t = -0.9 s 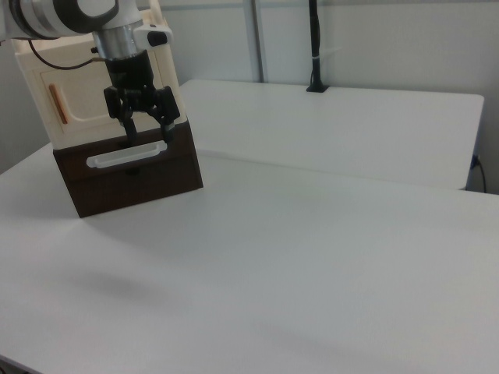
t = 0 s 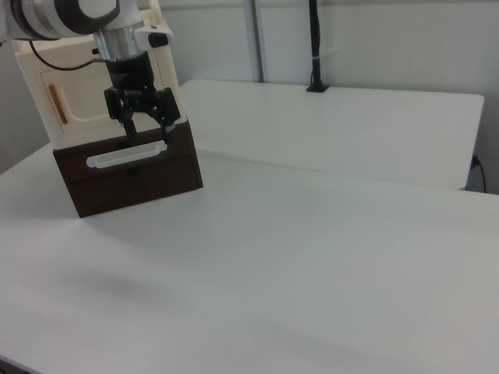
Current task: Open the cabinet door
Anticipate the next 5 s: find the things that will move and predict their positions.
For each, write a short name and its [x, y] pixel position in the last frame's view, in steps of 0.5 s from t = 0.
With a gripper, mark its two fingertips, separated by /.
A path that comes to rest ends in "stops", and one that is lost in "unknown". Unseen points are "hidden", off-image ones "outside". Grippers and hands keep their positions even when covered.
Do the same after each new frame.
cream cabinet door with orange handle: [108, 93] [108, 93] [108, 93] [108, 93] [108, 93] [108, 93] [108, 93] [109, 95] [110, 96] [115, 101] [118, 103]
gripper: [169, 143]/[136, 140] [137, 129]/[100, 128] [99, 110]/[62, 114] [79, 106]/[43, 111] [66, 98]/[41, 103] [61, 103]/[52, 104] [63, 100]/[51, 102] [59, 100]/[54, 101] [63, 109]/[55, 111] [96, 107]/[64, 110] [80, 82]/[44, 86]

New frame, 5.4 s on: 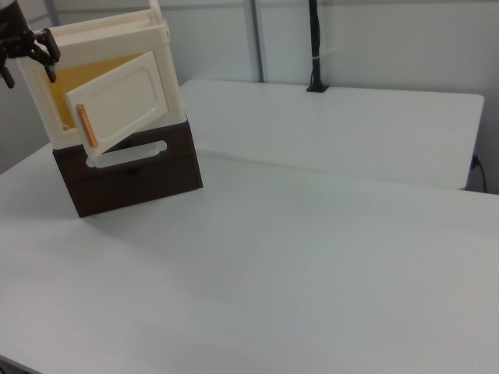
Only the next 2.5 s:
cream cabinet door with orange handle: [119, 104] [139, 102] [159, 101] [178, 100] [183, 98] [186, 97]
gripper: [52, 81]/[13, 86] [71, 100]/[33, 104] [112, 107]/[73, 110] [140, 117]/[100, 118] [168, 137]/[133, 136] [177, 139]/[146, 135]

